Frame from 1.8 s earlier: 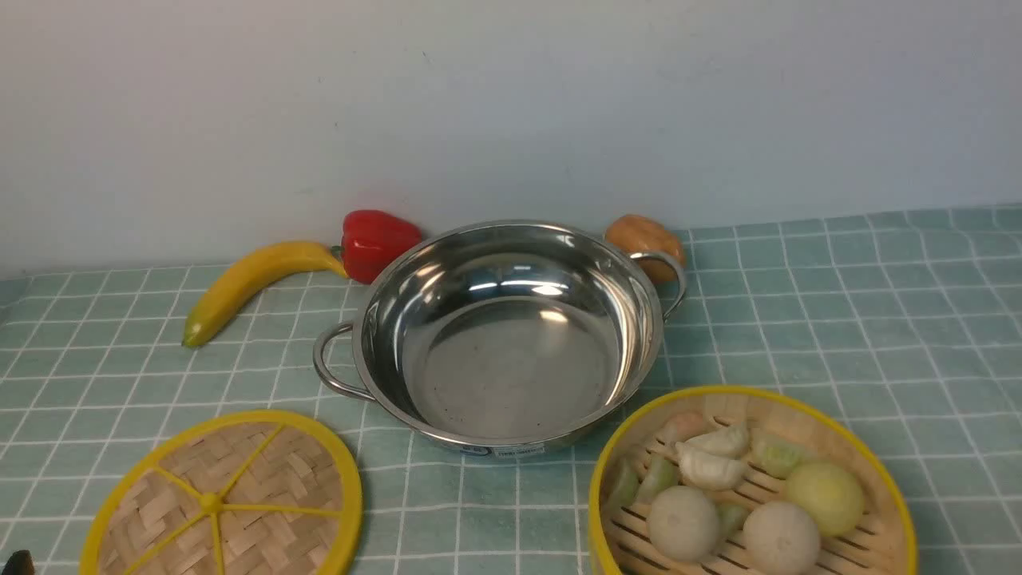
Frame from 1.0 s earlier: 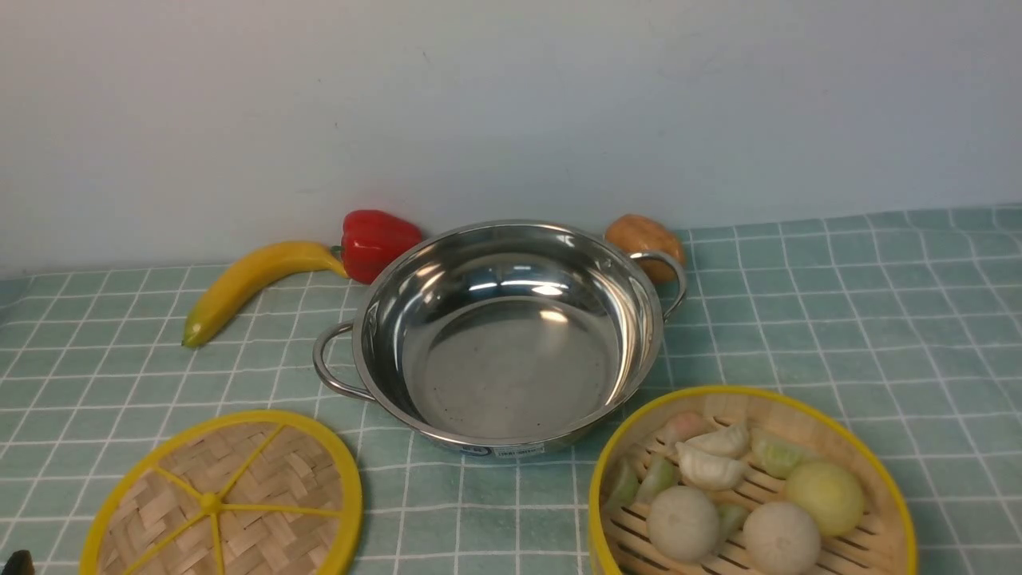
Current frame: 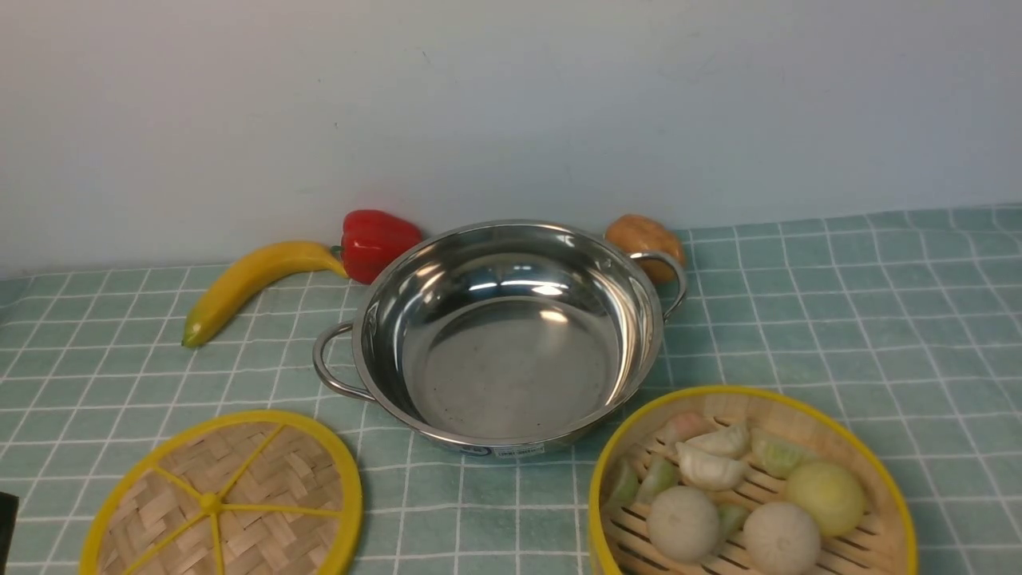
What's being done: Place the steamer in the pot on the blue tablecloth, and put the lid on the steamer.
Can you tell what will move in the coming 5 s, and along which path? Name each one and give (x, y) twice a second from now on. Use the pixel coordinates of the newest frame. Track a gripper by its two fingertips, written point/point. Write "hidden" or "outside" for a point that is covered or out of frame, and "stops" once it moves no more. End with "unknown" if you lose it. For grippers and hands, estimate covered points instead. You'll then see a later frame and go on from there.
robot's left gripper: outside outside outside (78, 477)/(124, 476) (80, 461)/(126, 462) (79, 468)/(125, 470) stops
robot's right gripper: outside outside outside (842, 64)/(859, 69) outside outside outside outside (941, 506)/(979, 503) (914, 489)/(952, 486) (884, 526)/(915, 523)

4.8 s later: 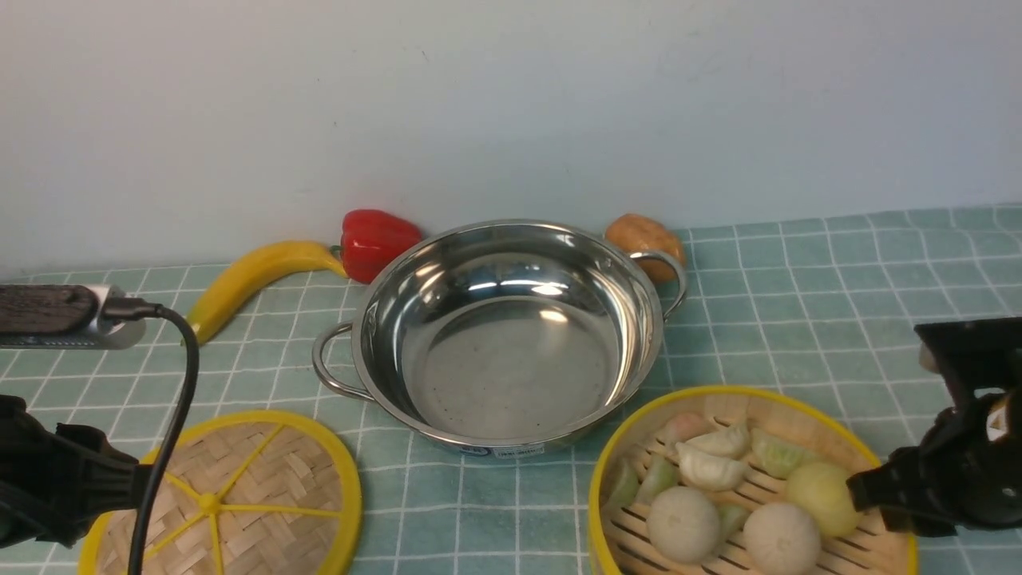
yellow-rimmed bamboo steamer with dumplings: (752, 511) (789, 480) (754, 421) (521, 284) (497, 288) (501, 324) stops
yellow-rimmed woven bamboo lid: (219, 513) (219, 513) (219, 513) (219, 513) (219, 513) (219, 513) (219, 513) (219, 513) (202, 486) (198, 355) (431, 291)
robot's left gripper: (79, 473)/(125, 474) (80, 473)/(125, 474) (86, 484)/(131, 487) (88, 490)/(132, 493) (88, 490)/(132, 493) (106, 482)/(148, 485) (145, 470)/(183, 473) (185, 486)/(220, 489) (198, 501)/(220, 502) (139, 269)/(160, 272) (461, 247)/(475, 254)
robot's right gripper: (898, 512)/(935, 509) (920, 547)/(930, 546) (931, 304)/(943, 302) (631, 227)/(638, 224) (601, 241)/(608, 239) (591, 277)/(605, 273) (564, 182)/(618, 169) outside outside outside outside

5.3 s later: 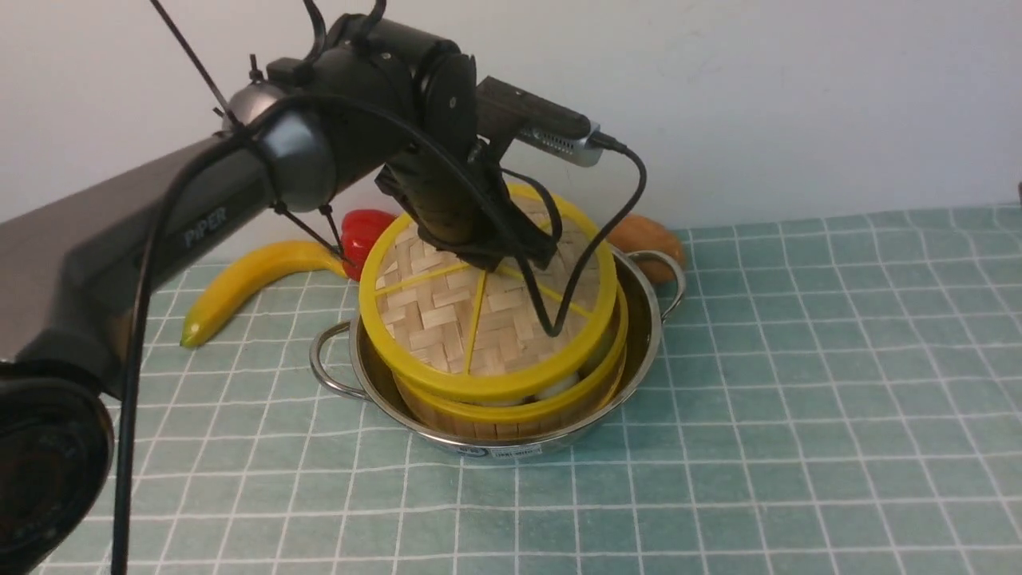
yellow-rimmed woven bamboo lid: (487, 294) (498, 306) (503, 313) stops
robot's left gripper: (479, 251)/(493, 258) (493, 272)/(507, 279) (497, 273)/(510, 280) (488, 265)/(526, 285) (414, 103)/(448, 121) (310, 150)/(310, 150) (263, 380)/(264, 380) (249, 385)/(253, 387) outside outside outside
robot's right gripper: outside outside outside outside outside outside outside outside (1009, 387)/(1020, 384) (1004, 389)/outside outside

